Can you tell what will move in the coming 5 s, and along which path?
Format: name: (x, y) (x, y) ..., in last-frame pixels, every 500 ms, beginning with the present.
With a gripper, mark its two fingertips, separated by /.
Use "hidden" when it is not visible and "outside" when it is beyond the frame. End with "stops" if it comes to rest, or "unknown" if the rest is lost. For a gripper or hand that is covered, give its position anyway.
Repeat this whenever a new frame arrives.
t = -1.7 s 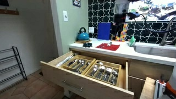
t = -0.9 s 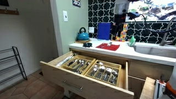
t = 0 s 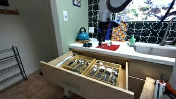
gripper: (103, 42)/(100, 45) (94, 48)/(91, 52) (87, 54)/(84, 58) (86, 54)/(83, 59) (85, 56)/(83, 60) (81, 58)/(81, 63) (78, 62)/(81, 66) (78, 62)/(81, 66) (77, 64)/(81, 68) (77, 65)/(81, 69) (77, 67)/(80, 69)

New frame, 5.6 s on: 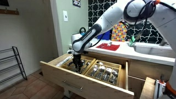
long metal utensil: (75, 71) (75, 69) (76, 68) (76, 67) (76, 68) (75, 68) (74, 69) (74, 69) (73, 68) (73, 66) (74, 63)
gripper: (77, 68)/(80, 70) (78, 68)/(80, 69) (78, 67)/(80, 68) (78, 66)/(80, 67) (78, 66)/(79, 67) (74, 66)/(76, 68) (73, 67)/(75, 69) (73, 67)/(74, 69) (74, 67)/(74, 68) (75, 65)/(75, 66) (76, 62)/(76, 63)

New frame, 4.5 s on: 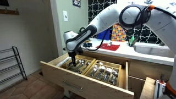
long metal utensil: (73, 66) (74, 63) (75, 62) (77, 62) (78, 64) (79, 66) (79, 67) stops
gripper: (75, 65)/(75, 66) (76, 62)/(76, 63) (77, 61)/(77, 62) (78, 60)/(78, 61) (81, 61)/(81, 62) (82, 62)/(82, 63) (80, 63)/(81, 65) (79, 64)/(82, 67) (80, 67)/(82, 69) (80, 68)/(82, 69) (79, 68)/(81, 70)

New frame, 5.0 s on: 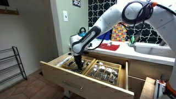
long metal utensil: (78, 68) (78, 67) (77, 64) (80, 54) (87, 48) (93, 47) (95, 46) (96, 44) (101, 42) (104, 42) (106, 43)
gripper: (79, 68)/(81, 70) (79, 68)/(80, 69) (78, 64)/(79, 65) (81, 54)/(82, 55) (88, 48)/(88, 48) (93, 47)/(93, 48) (93, 47)/(92, 48) (96, 45)/(96, 45) (102, 41)/(101, 42) (105, 42)/(104, 42) (106, 43)/(105, 43)

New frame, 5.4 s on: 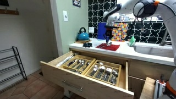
long metal utensil: (107, 43) (109, 44) (110, 44) (109, 46) (109, 46) stops
gripper: (108, 43)/(107, 42) (111, 43)/(110, 43) (111, 45)/(110, 45) (111, 47)/(110, 47) (110, 47)/(109, 47) (110, 47)/(109, 47) (111, 47)/(107, 46) (110, 42)/(104, 41) (107, 38)/(100, 37) (102, 38)/(95, 38) (101, 40)/(95, 41)

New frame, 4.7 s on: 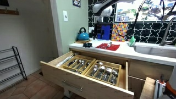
gripper: (101, 39)/(95, 40) (101, 40)/(95, 41) (97, 41)/(92, 43) (88, 47)/(85, 50) (80, 54)/(79, 57) (76, 58)/(76, 61) (74, 61)/(74, 64) (73, 61)/(74, 63) (71, 62)/(72, 65) (70, 64)/(72, 67) (69, 66)/(71, 69)

